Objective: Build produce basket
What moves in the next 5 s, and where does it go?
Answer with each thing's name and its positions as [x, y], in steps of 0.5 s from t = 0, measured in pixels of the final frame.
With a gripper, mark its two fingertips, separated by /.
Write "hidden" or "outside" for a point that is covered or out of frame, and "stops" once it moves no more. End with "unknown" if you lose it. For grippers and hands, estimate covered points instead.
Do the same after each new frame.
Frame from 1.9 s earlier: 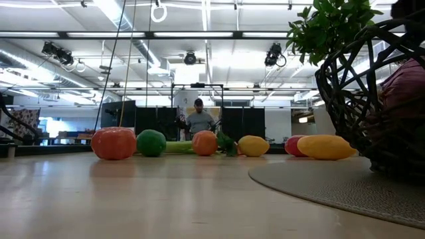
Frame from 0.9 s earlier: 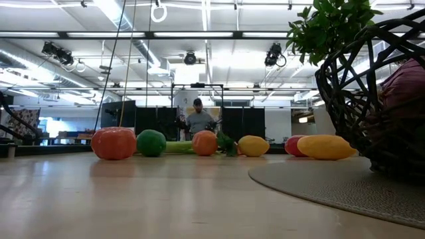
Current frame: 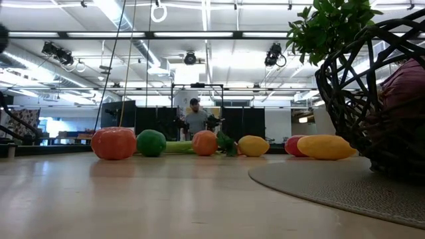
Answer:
robot's left gripper: outside [41, 11]/outside outside outside outside outside outside outside outside outside outside

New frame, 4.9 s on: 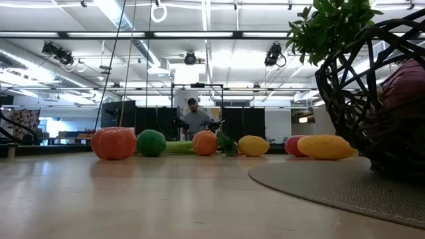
yellow mango: [326, 147] [326, 147] [326, 147] [326, 147] [326, 147] [326, 147] [326, 147] [326, 147] [331, 146] [346, 123] [394, 54]
robot's left gripper: outside outside outside outside [220, 15]/outside [214, 25]/[219, 7] [214, 26]/[219, 8] [216, 28]/[223, 12] [216, 29]/[223, 12] [216, 29]/[222, 14] [215, 36]/[222, 22]
robot's right gripper: outside outside outside [346, 55]/[359, 64] [322, 83]/[339, 89] [317, 116]/[332, 113] [315, 137]/[325, 134] [310, 149]/[323, 149] [326, 147]/[331, 148] [344, 122]/[348, 126] [384, 48]/[400, 61]

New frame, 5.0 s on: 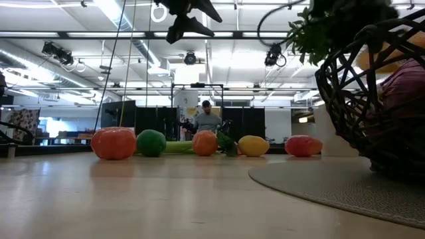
yellow mango: [394, 54] [421, 33] hidden hidden hidden hidden hidden hidden hidden hidden hidden
robot's left gripper: [215, 36]/[222, 22] [215, 37]/[221, 25] [215, 37]/[221, 25] [215, 37]/[222, 24] [214, 37]/[222, 24] [215, 31]/[223, 16] [204, 33]/[213, 18] [204, 32]/[213, 16] [204, 31]/[213, 15] [204, 29]/[213, 12] [203, 24]/[213, 7]
robot's right gripper: [384, 48]/[400, 61] outside outside outside [327, 56]/[350, 72] [275, 88]/[294, 102] [282, 119]/[297, 122] [304, 124]/[298, 121] [323, 135]/[312, 131] [311, 139]/[302, 132] [323, 153]/[313, 144]

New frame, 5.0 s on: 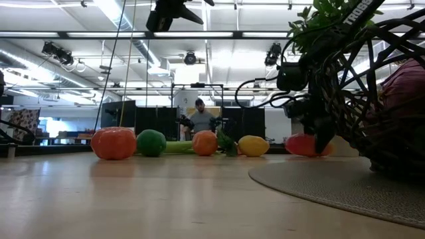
red-orange mango: [309, 145] [309, 146] [309, 146] [307, 110] [305, 74] [309, 42] [341, 22] [367, 19] [364, 75] stops
robot's left gripper: [203, 24]/[213, 7] [204, 25]/[213, 7] [204, 25]/[213, 8] [204, 26]/[213, 8] [200, 40]/[210, 27] [199, 48]/[207, 38] [199, 60]/[204, 49] [196, 64]/[200, 52] [196, 59]/[201, 46] [140, 80]/[145, 73] [136, 85]/[141, 82]
robot's right gripper: [323, 153]/[313, 144] [323, 155]/[321, 149] [321, 153]/[326, 154] [311, 141]/[318, 145] [290, 71]/[297, 84] [319, 26]/[329, 47] outside/[388, 1] outside outside [290, 1]/[329, 28] outside/[268, 30]

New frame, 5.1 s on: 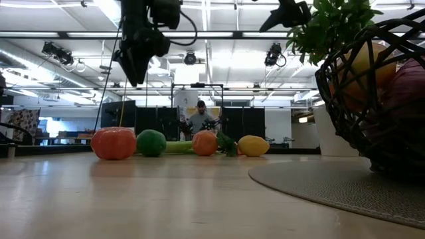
yellow lemon: [254, 146] [254, 146] [254, 146] [254, 146] [254, 146] [254, 146] [254, 146] [253, 146] [252, 144] [264, 121] [297, 80]
robot's left gripper: [135, 87]/[141, 85] [134, 89]/[142, 87] [174, 81]/[181, 76] [189, 87]/[195, 78] [196, 73]/[202, 62] [194, 58]/[200, 46] [194, 57]/[201, 45] [197, 53]/[204, 40] [200, 49]/[206, 36] [200, 52]/[206, 40] [209, 47]/[214, 35]
robot's right gripper: outside/[262, 28] [243, 9]/[263, 42] [237, 47]/[260, 66] [235, 69]/[255, 85] [246, 96]/[262, 107] [252, 120]/[258, 125] [252, 136]/[256, 139] [259, 148]/[263, 149] [257, 149]/[260, 149] [266, 123]/[270, 127] [303, 60]/[308, 71]

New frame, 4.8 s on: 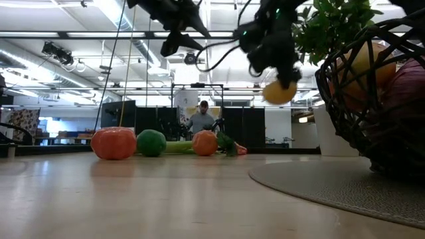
yellow lemon: [280, 92] [322, 62] [371, 44] [404, 48] [402, 53] hidden hidden hidden hidden hidden hidden
robot's left gripper: [204, 50]/[211, 38] [211, 59]/[216, 47] [226, 77]/[231, 65] [231, 90]/[237, 77] [230, 96]/[238, 83] [227, 111]/[240, 100] [237, 115]/[251, 108] [229, 138]/[243, 135] [227, 140]/[242, 136] [224, 143]/[239, 140] [226, 143]/[240, 141]
robot's right gripper: [288, 87]/[292, 95] [322, 33]/[328, 47] [394, 19]/[404, 35] [419, 43]/outside [387, 40]/[412, 61] [372, 20]/[407, 44] [369, 11]/[406, 36] [377, 4]/[413, 32] [374, 10]/[404, 38] [368, 16]/[397, 42] [367, 16]/[397, 42]

